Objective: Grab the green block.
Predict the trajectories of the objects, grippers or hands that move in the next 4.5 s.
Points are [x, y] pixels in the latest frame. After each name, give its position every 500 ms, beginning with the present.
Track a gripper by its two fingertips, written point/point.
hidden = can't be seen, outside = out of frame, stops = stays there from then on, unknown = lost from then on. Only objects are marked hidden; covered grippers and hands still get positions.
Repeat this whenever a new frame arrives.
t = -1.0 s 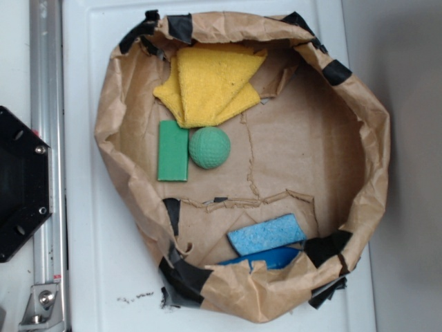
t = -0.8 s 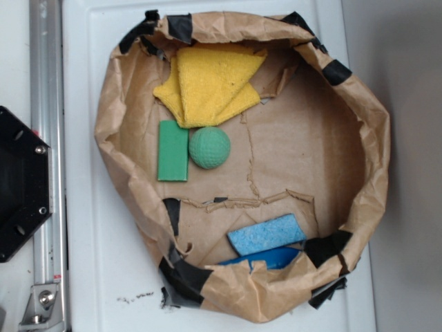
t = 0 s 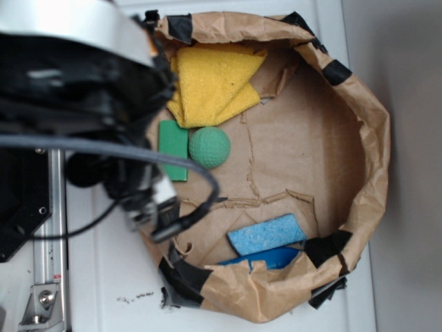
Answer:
green block: [173, 151] [173, 151] [173, 151] [173, 151] [173, 151] hidden hidden [193, 143] [186, 138] [245, 122]
green ball: [209, 147] [209, 147] [209, 147] [209, 147] [210, 147] [213, 147] [216, 149] [220, 150] [227, 161] [239, 149]
black gripper: [93, 135]/[148, 104] [180, 141]/[226, 110] [200, 149]/[245, 118] [170, 155]/[211, 124] [154, 160]/[190, 130] [160, 163]/[190, 135] [177, 162]/[188, 134] [195, 159]/[182, 133] [190, 156]/[171, 129] [236, 145]/[225, 106]

